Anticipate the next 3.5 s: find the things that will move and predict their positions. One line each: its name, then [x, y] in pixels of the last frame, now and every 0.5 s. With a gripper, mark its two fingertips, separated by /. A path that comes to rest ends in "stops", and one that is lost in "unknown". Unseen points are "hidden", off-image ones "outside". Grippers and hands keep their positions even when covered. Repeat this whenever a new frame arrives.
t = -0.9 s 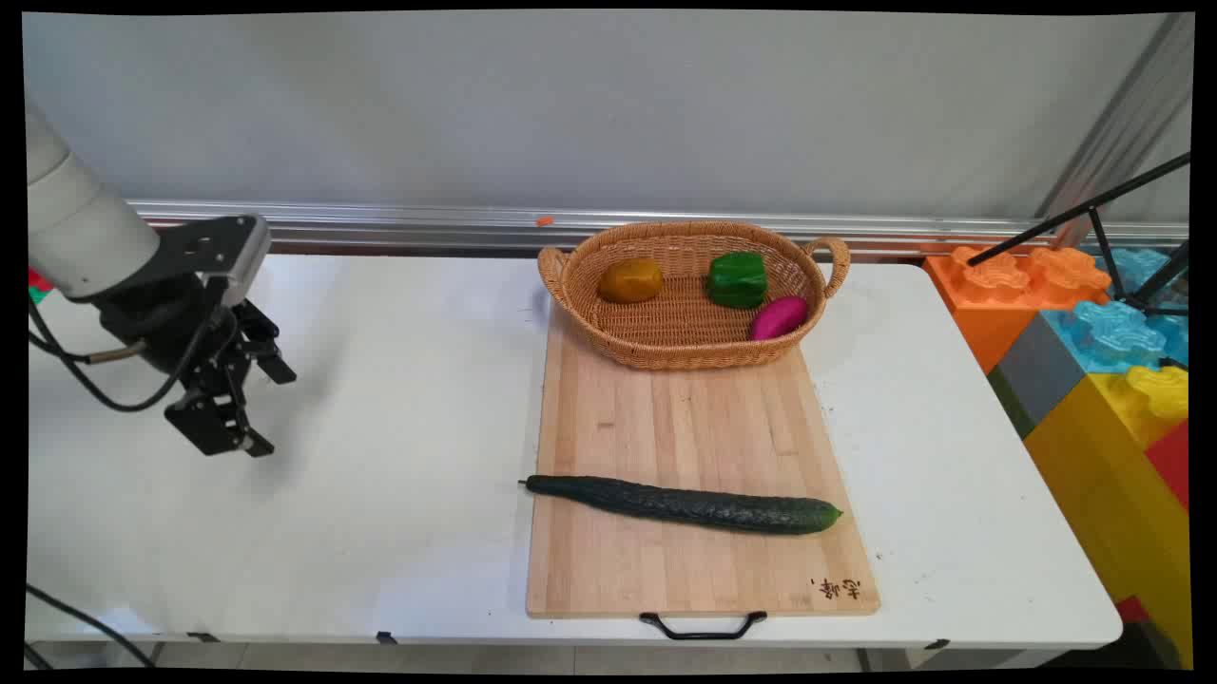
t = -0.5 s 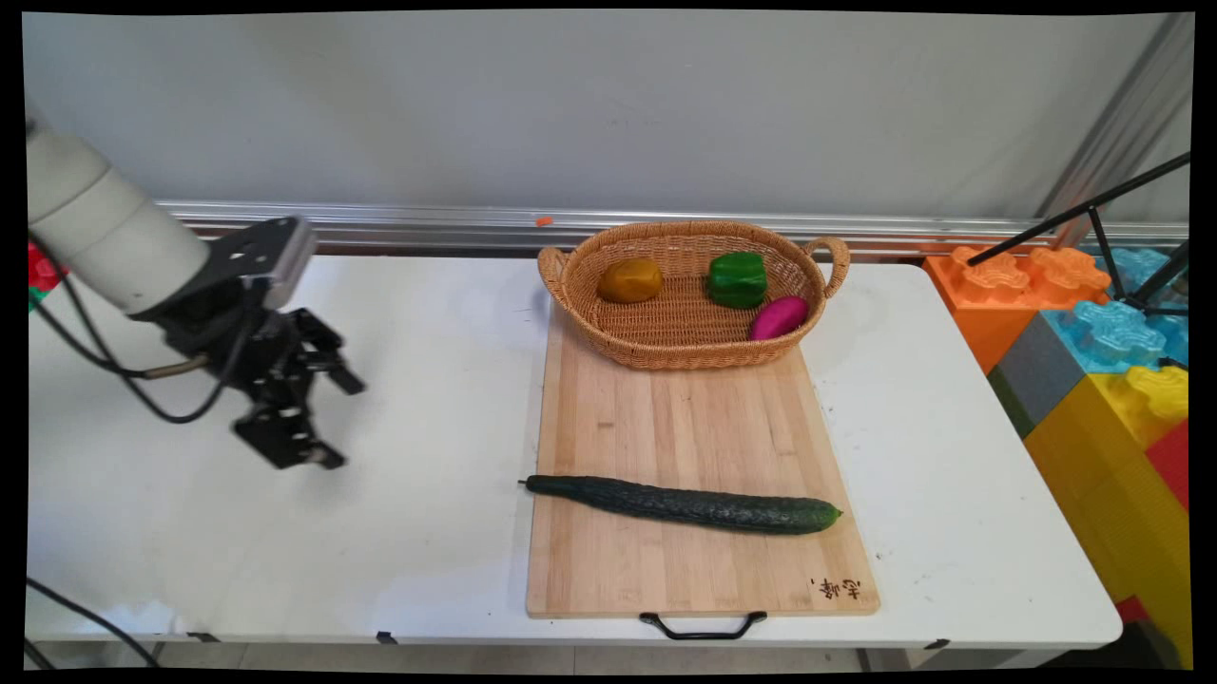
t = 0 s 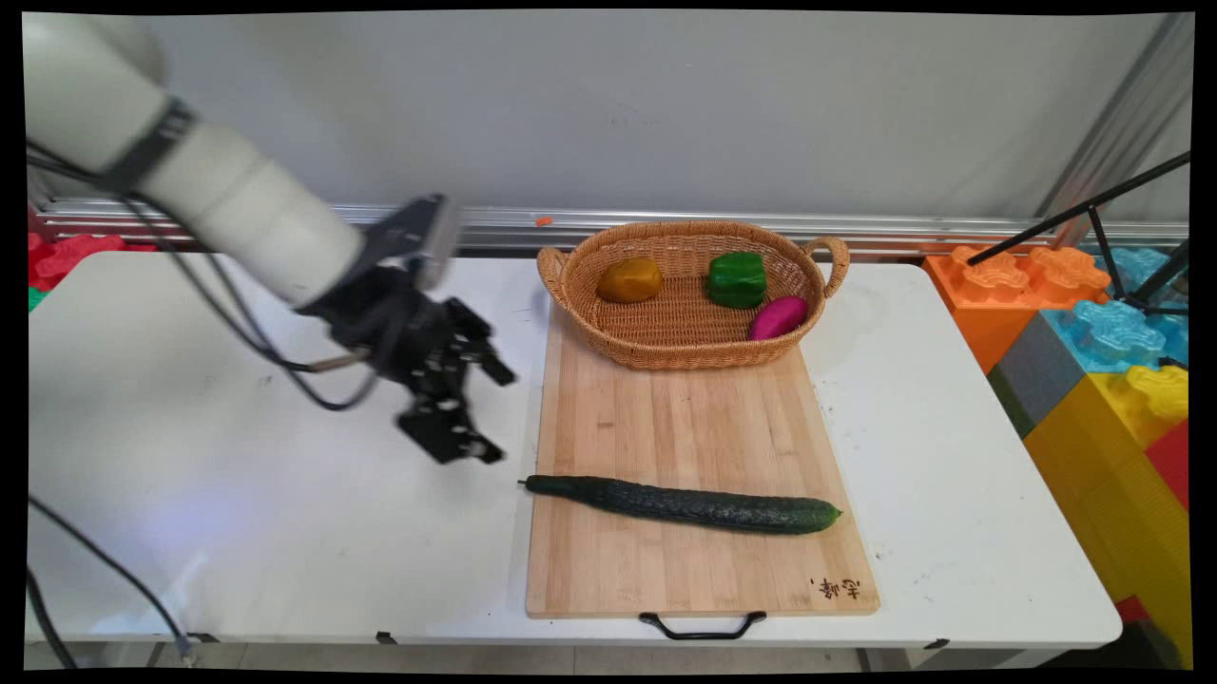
dark green cucumber: [685, 505] [685, 505] [685, 505] [684, 505] [695, 489] [730, 426] [730, 350] [730, 275]
black robot gripper: [510, 380]/[496, 458] [607, 420]/[581, 496] [646, 448]/[631, 523] [659, 467]/[650, 527] [668, 469]/[669, 505] [699, 410]/[705, 443] [702, 340]/[712, 369] [706, 270]/[719, 295]

